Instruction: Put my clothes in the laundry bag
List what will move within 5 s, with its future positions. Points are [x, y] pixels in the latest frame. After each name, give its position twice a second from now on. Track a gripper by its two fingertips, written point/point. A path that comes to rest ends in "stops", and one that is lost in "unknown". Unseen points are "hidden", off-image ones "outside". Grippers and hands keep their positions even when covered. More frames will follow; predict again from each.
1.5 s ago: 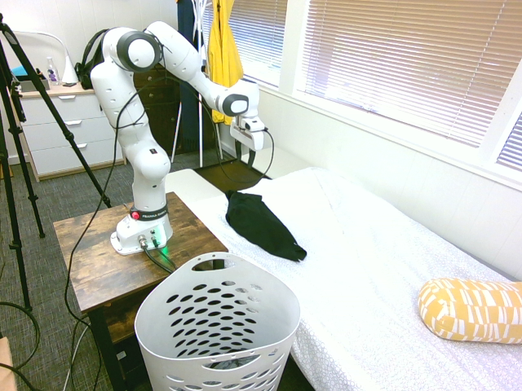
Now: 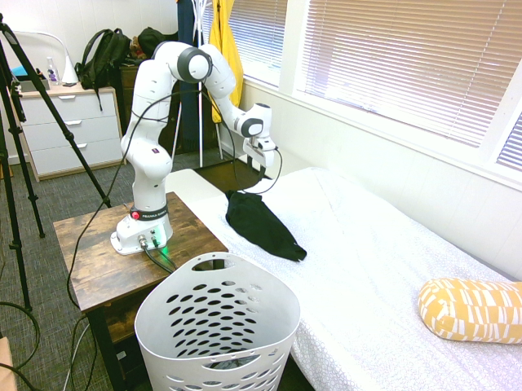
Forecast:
black garment: [261, 226] [261, 226] [261, 226] [261, 226] [261, 226] [262, 226] [262, 226] [263, 226] [261, 215] [261, 193] [265, 178]
gripper: [261, 180]/[252, 172] [251, 187]/[243, 179] [238, 201]/[228, 193] [243, 207]/[230, 202] [248, 209]/[235, 205] [248, 209]/[237, 206] [245, 209]/[239, 207] [245, 205]/[244, 205] [253, 178]/[253, 178] [262, 153]/[262, 153] [268, 130]/[268, 130]

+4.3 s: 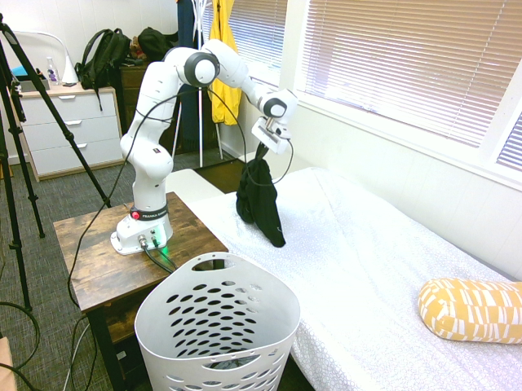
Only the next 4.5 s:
black garment: [259, 200] [267, 181] [258, 173] [242, 183] [211, 239] [191, 280] [215, 348] [218, 357] stops
gripper: [258, 161]/[258, 161] [268, 139]/[268, 139] [260, 108]/[260, 108] [235, 114]/[235, 114] [213, 171]/[213, 171] [199, 210]/[199, 210] [198, 236]/[195, 235] [219, 240]/[209, 237] [275, 212]/[259, 208] [278, 184]/[267, 178]

